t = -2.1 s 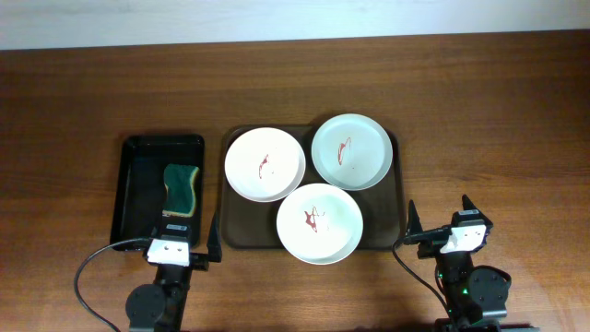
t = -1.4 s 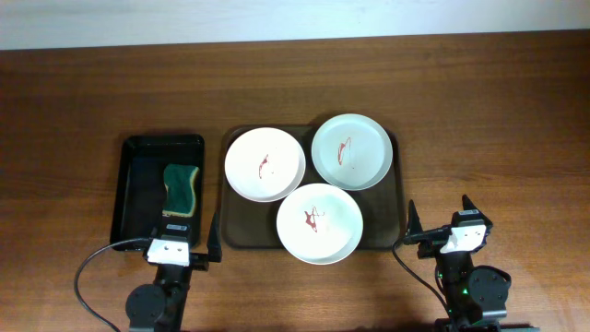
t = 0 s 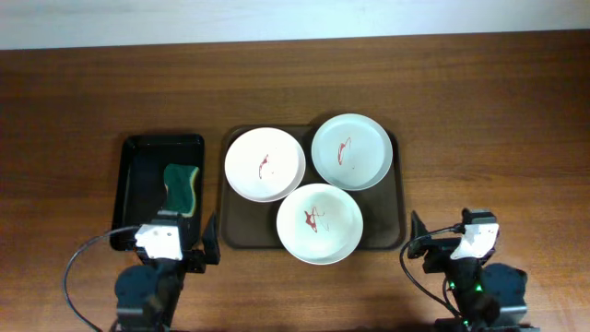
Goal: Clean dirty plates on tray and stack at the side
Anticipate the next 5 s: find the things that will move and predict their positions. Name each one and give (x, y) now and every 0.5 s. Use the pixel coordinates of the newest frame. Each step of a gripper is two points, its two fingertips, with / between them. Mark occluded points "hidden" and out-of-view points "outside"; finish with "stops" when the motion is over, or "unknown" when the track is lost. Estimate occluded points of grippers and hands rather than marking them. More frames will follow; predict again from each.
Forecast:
green and yellow sponge: (181, 190) (181, 190) (181, 190) (181, 194) (181, 198) (182, 202) (182, 203) (183, 206) (183, 207) (227, 160) (277, 192)
robot's left gripper: (163, 212)/(213, 215) (162, 211)/(213, 212) (153, 193)/(198, 188) (168, 200)/(196, 195) (169, 207)/(192, 201) (181, 201)/(181, 201) (179, 204)/(179, 204) (180, 204)/(180, 204) (180, 205)/(180, 205) (224, 159)/(224, 159) (308, 200)/(308, 200)
robot's right gripper: (414, 214)/(462, 211) (398, 207)/(442, 202) (394, 204)/(437, 198) (394, 205)/(437, 198) (381, 206)/(420, 204) (362, 222)/(389, 222) (361, 225)/(368, 224) (356, 228)/(356, 228) (355, 225)/(355, 225) (355, 223)/(355, 223) (354, 218)/(354, 218)

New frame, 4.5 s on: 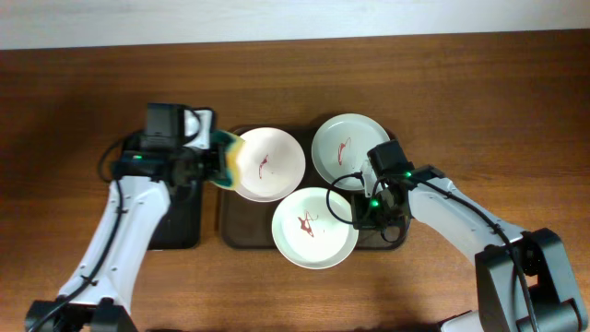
green and yellow sponge: (227, 160) (277, 192) (315, 217) (303, 214) (289, 217) (284, 223) (268, 213) (275, 211) (226, 197) (186, 190) (185, 198)
cream white plate: (315, 228) (315, 227) (313, 224) (301, 219) (283, 223) (283, 223) (289, 221) (293, 223) (318, 220) (351, 185) (346, 167)
pale pink plate: (265, 164) (265, 163) (263, 160) (259, 152) (258, 146) stops
robot's left gripper: (224, 159)/(224, 159) (308, 200)/(308, 200) (321, 214)/(321, 214) (294, 210)/(294, 210) (288, 210)/(288, 210) (285, 216)/(285, 216) (268, 204)/(268, 204) (274, 203)/(274, 203) (227, 191)/(227, 191) (177, 183)/(177, 183) (181, 200)/(181, 200)
robot's right gripper: (355, 223)/(355, 223) (354, 218)/(354, 218) (354, 218)/(354, 218) (350, 218)/(350, 218) (327, 215)/(345, 216) (323, 225)/(329, 226) (330, 226)/(330, 226) (332, 226)/(333, 226) (356, 218)/(356, 218) (390, 175)/(390, 175) (383, 155)/(383, 155)

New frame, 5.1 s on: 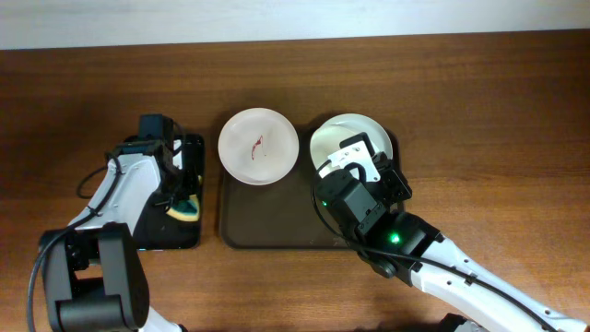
green and yellow sponge: (185, 199) (196, 192) (206, 184) (208, 183) (208, 183) (208, 183) (208, 183) (223, 182) (260, 186) (276, 191) (263, 187)
cream white plate: (345, 163) (388, 161) (431, 159) (445, 169) stops
pale pink plate: (258, 146) (261, 147) (264, 147) (265, 148) (265, 148) (265, 148) (269, 155) (276, 180) (277, 196) stops
small black tray: (159, 192) (168, 189) (177, 187) stops
robot's left gripper: (188, 195)/(188, 195) (209, 188)/(209, 188) (208, 179)/(208, 179) (208, 179)/(208, 179) (208, 179)/(208, 179) (208, 179)/(208, 179) (208, 179)/(208, 179) (210, 179)/(210, 179) (263, 175)/(263, 175) (283, 195)/(283, 195) (261, 186)/(261, 186)
robot's right gripper: (384, 155)/(384, 155) (390, 156)/(390, 156) (471, 170)/(471, 170) (464, 168)/(482, 184) (341, 157)/(364, 156) (289, 171)/(307, 173) (296, 170)/(305, 173) (314, 201)/(316, 201) stops

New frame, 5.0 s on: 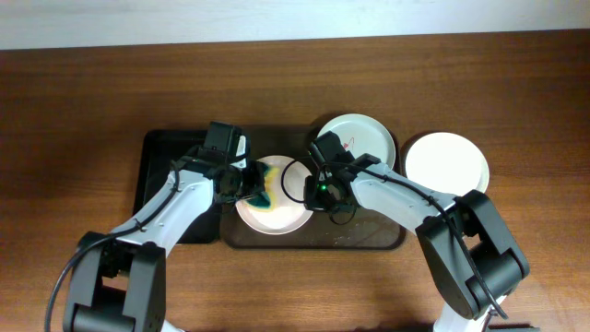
green and yellow sponge: (263, 187) (251, 186) (233, 186) (201, 195) (203, 201) (203, 201) (203, 201) (203, 201) (280, 176) (307, 188) (302, 186)
pale pink plate: (275, 195) (274, 195) (280, 194) (304, 181) (319, 152) (428, 136) (447, 169) stops
pale blue plate: (355, 152) (355, 152) (355, 152) (355, 152) (355, 152) (355, 152) (355, 152) (345, 154) (301, 188) stops
robot's left gripper: (261, 186)/(261, 186) (278, 181)/(278, 181) (220, 188)/(220, 188) (199, 193)/(199, 193) (202, 198)/(202, 198) (202, 198)/(202, 198) (202, 198)/(202, 198) (202, 198)/(202, 198) (274, 173)/(274, 173) (285, 187)/(285, 187) (313, 188)/(313, 188)
robot's right gripper: (312, 204)/(316, 205) (313, 204)/(316, 205) (309, 207)/(309, 207) (357, 171)/(357, 171) (341, 146)/(341, 146) (466, 155)/(466, 155) (435, 147)/(456, 156) (381, 155)/(385, 154) (338, 189)/(340, 190) (339, 194)/(341, 194) (340, 194)/(343, 195)

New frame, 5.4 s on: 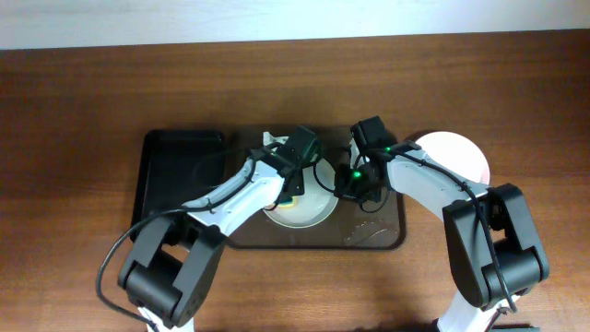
green and yellow sponge: (288, 187) (231, 176) (199, 188) (196, 186) stops
pale blue plate: (300, 189) (323, 176) (365, 148) (355, 144) (357, 141) (367, 125) (408, 145) (448, 168) stops
robot's left gripper: (278, 184)/(278, 184) (209, 162)/(209, 162) (182, 176)/(209, 171) (179, 178)/(215, 171) (198, 195)/(199, 194) (170, 191)/(212, 184) (170, 191)/(212, 184) (171, 201)/(212, 190) (150, 223)/(200, 218) stops
robot's right gripper: (337, 194)/(340, 195) (342, 193)/(342, 193) (405, 140)/(405, 140) (399, 136)/(399, 136) (399, 137)/(399, 137) (407, 124)/(407, 124) (501, 159)/(501, 159) (397, 182)/(435, 195) (424, 211)/(475, 213) (438, 220)/(494, 220) (403, 205)/(451, 196)

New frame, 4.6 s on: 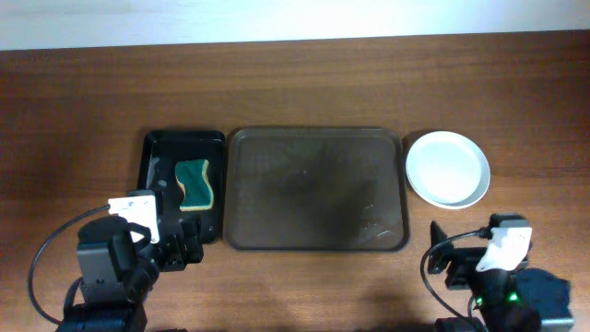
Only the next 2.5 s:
robot's left gripper: (147, 223)/(198, 218) (147, 224)/(198, 219) (147, 224)/(198, 219) (164, 202)/(215, 209) (174, 207)/(223, 216) (174, 207)/(223, 216)
robot's right gripper: (433, 225)/(487, 224) (403, 205)/(451, 196) stops

